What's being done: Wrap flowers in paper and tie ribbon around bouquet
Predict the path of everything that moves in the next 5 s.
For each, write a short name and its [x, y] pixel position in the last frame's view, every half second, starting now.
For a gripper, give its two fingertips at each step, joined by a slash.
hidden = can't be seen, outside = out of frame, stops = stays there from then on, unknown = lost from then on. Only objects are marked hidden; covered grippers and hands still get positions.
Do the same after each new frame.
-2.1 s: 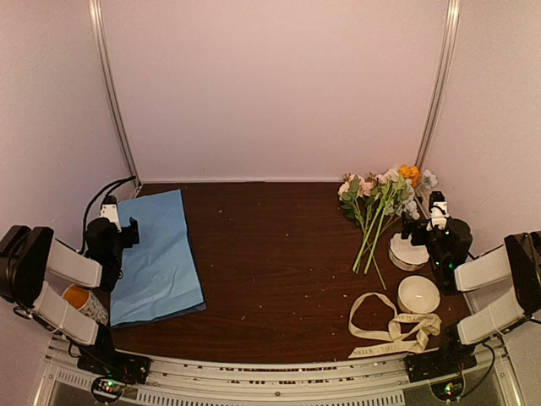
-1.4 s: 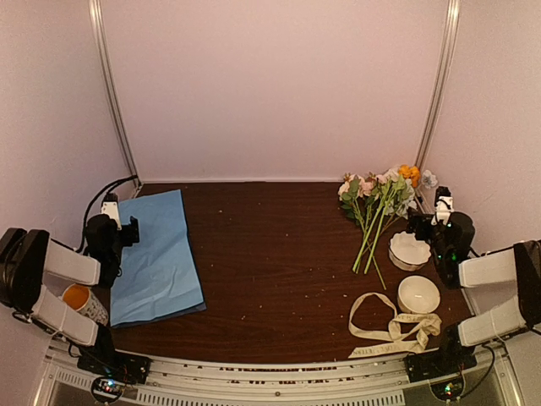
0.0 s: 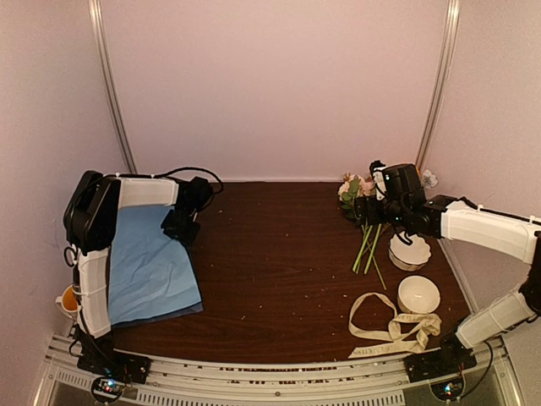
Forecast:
blue wrapping paper: [152, 261] [171, 266] [232, 246] [237, 270] [240, 284] [242, 288] [240, 288] [246, 280] [255, 268] stops
robot's left gripper: [174, 237]/[183, 242] [182, 221]/[182, 221] [229, 181]/[229, 181] [197, 188]/[197, 188] [197, 218]/[197, 218] [186, 230]/[186, 230] [187, 230]/[187, 230] [185, 230]/[185, 230] [183, 207]/[189, 210] [139, 187]/[162, 191] [158, 271]/[177, 277]
robot's right gripper: [355, 206]/[386, 201] [353, 202]/[384, 197] [339, 202]/[368, 196] [341, 201]/[371, 194] [336, 230]/[363, 221] [342, 253]/[368, 244] [347, 271]/[365, 276] [345, 270]/[345, 271] [356, 222]/[356, 222] [358, 224]/[358, 224] [360, 231]/[360, 231]

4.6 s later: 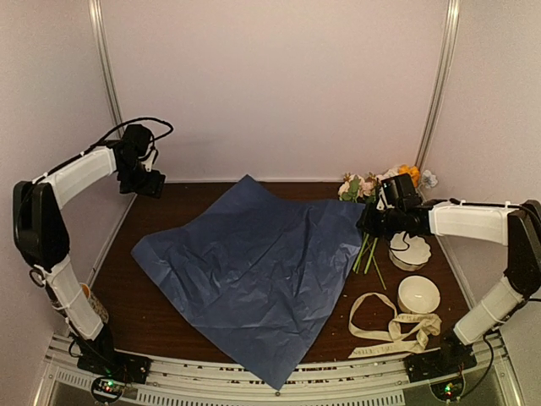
orange flower: [391, 207] [391, 207] [391, 207] [391, 207] [391, 207] [391, 207] [390, 211] [386, 215] [397, 189] [379, 161] [298, 172]
robot's left gripper: [140, 190]/[163, 194] [159, 272]/[178, 277] [168, 254]/[186, 258] [156, 220]/[179, 223] [149, 234]/[172, 238] [150, 235]/[174, 239] [151, 234]/[174, 238] [151, 231]/[174, 235] [150, 229]/[173, 232] [152, 227]/[175, 230] [155, 227]/[179, 231]
robot's right gripper: [359, 224]/[359, 224] [360, 231]/[360, 231] [362, 223]/[367, 226] [391, 192]/[403, 197] [381, 217]/[390, 219] [378, 221]/[387, 222] [375, 229]/[384, 230] [380, 232]/[381, 232] [387, 215]/[388, 215] [387, 177]/[388, 177] [273, 207]/[274, 207]

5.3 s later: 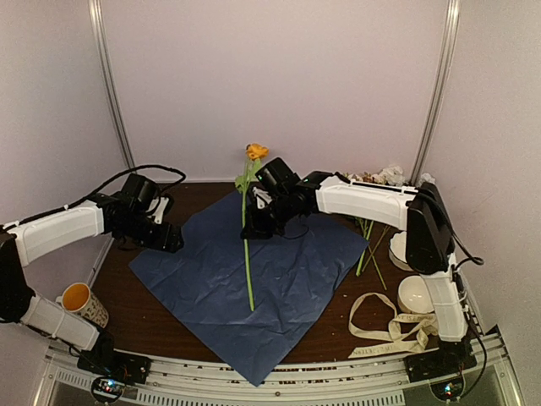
orange flower: [249, 213] [244, 225] [239, 224] [234, 223] [233, 223] [233, 223] [232, 223] [232, 222] [232, 222] [230, 223] [227, 225]
white flower: [376, 211] [376, 211] [376, 211] [376, 211] [376, 211] [375, 212] [386, 216] [396, 186] [339, 160] [285, 187] [240, 222]
pale blue flower: [398, 210] [398, 210] [398, 210] [398, 210] [398, 210] [398, 211] [404, 220] stops
robot's right gripper: [244, 235]/[245, 235] [289, 220]/[302, 220] [379, 211]/[392, 216] [379, 220]/[389, 228] [372, 216]/[380, 225] [367, 224]/[373, 231] [370, 228]/[370, 229] [384, 202]/[385, 203] [347, 177]/[348, 177] [253, 224]/[254, 224] [283, 214]/[300, 215]

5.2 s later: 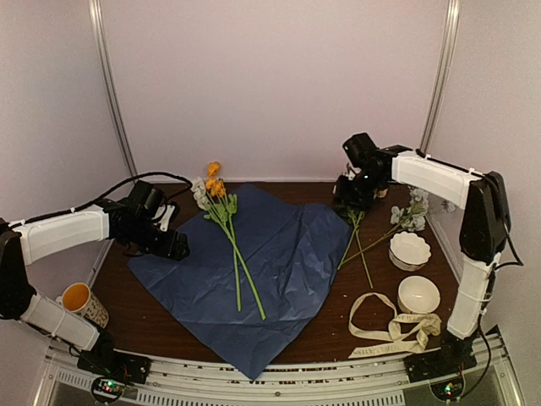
pink flower: [359, 211] [359, 211] [364, 214] [379, 190] [337, 172] [227, 228] [211, 263] [211, 263] [211, 263] [216, 260] [225, 252]
pale blue flower: [406, 221] [406, 221] [406, 221] [406, 221] [406, 221] [406, 221] [406, 221] [406, 221] [399, 219] [398, 199] [392, 159]
robot's left gripper: [164, 248]/[189, 253] [163, 246]/[188, 250] [161, 247]/[186, 251] [160, 251]/[184, 256] [162, 255]/[187, 258] [163, 256]/[188, 260] [162, 257]/[187, 261] [165, 264]/[190, 269] [176, 267]/[199, 274] [185, 254]/[208, 262] [197, 239]/[218, 248]
robot's right gripper: [333, 203]/[349, 208] [360, 219]/[370, 226] [359, 222]/[360, 224] [378, 206]/[379, 207] [313, 162]/[315, 163] [245, 233]/[261, 233] [373, 212]/[387, 218] [414, 208]/[427, 221] [401, 213]/[411, 224] [406, 210]/[407, 210] [409, 144]/[410, 145]

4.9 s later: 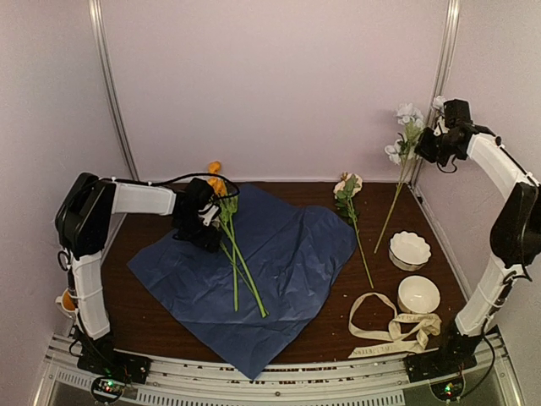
pale blue flower: [406, 159] [291, 161] [243, 226] [246, 234] stops
peach flower with leaves: [352, 215] [352, 215] [352, 215] [352, 215] [352, 215] [351, 215] [360, 197] [341, 170] [262, 199] [226, 235] [226, 235]
robot's left gripper: [197, 240]/[217, 249] [194, 232]/[214, 244] [180, 245]/[203, 255] [179, 246]/[202, 255] [177, 256]/[200, 265] [178, 256]/[201, 265] [178, 254]/[201, 264] [177, 253]/[200, 263] [175, 259]/[198, 268] [174, 260]/[198, 269] [176, 252]/[199, 262]
robot's right gripper: [415, 151]/[416, 152] [297, 149]/[298, 149] [248, 201]/[263, 206] [364, 191]/[380, 193] [356, 230]/[367, 230] [357, 245]/[367, 244] [362, 251]/[363, 251] [365, 189]/[365, 189] [246, 247]/[256, 248] [300, 209]/[322, 211] [319, 200]/[337, 209]

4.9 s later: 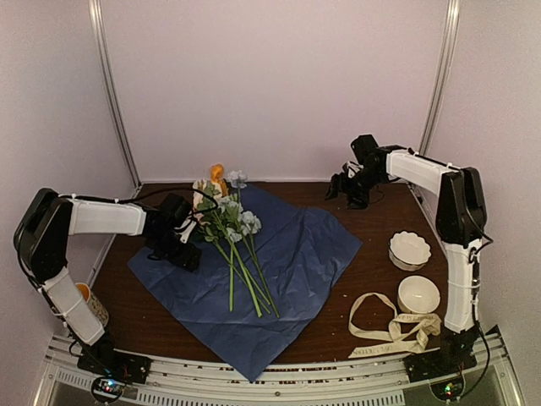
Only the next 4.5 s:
blue wrapping paper: [248, 273] [246, 273] [243, 274] [253, 271] [264, 272] [272, 272] stops
orange flower: [227, 227] [227, 227] [227, 227] [236, 227] [247, 227] [255, 226] stops
white flower: [227, 233] [227, 233] [226, 235] [235, 235] [246, 234] [254, 233] stops
pink flower: [227, 253] [227, 253] [225, 255] [235, 254] [243, 251] [249, 250] stops
pale blue flower: [243, 233] [243, 233] [244, 234] [254, 234] [264, 233] [272, 233] stops
peach flower with leaves: [226, 235] [226, 235] [226, 237] [236, 237] [247, 235] [255, 234] stops
robot's left gripper: [174, 257]/[198, 266] [182, 246]/[205, 256] [191, 244]/[212, 255] [203, 236]/[222, 250] [210, 225]/[229, 241] [178, 255]/[202, 267] [171, 281]/[196, 288] [171, 281]/[196, 287] [174, 281]/[199, 290] [215, 238]/[235, 249]
robot's right gripper: [326, 198]/[345, 207] [314, 208]/[327, 216] [316, 217]/[321, 219] [330, 212]/[330, 212] [354, 206]/[363, 209] [323, 219]/[335, 218] [244, 302]/[254, 296] [261, 309]/[270, 303] [270, 278]/[279, 275] [297, 267]/[301, 266]

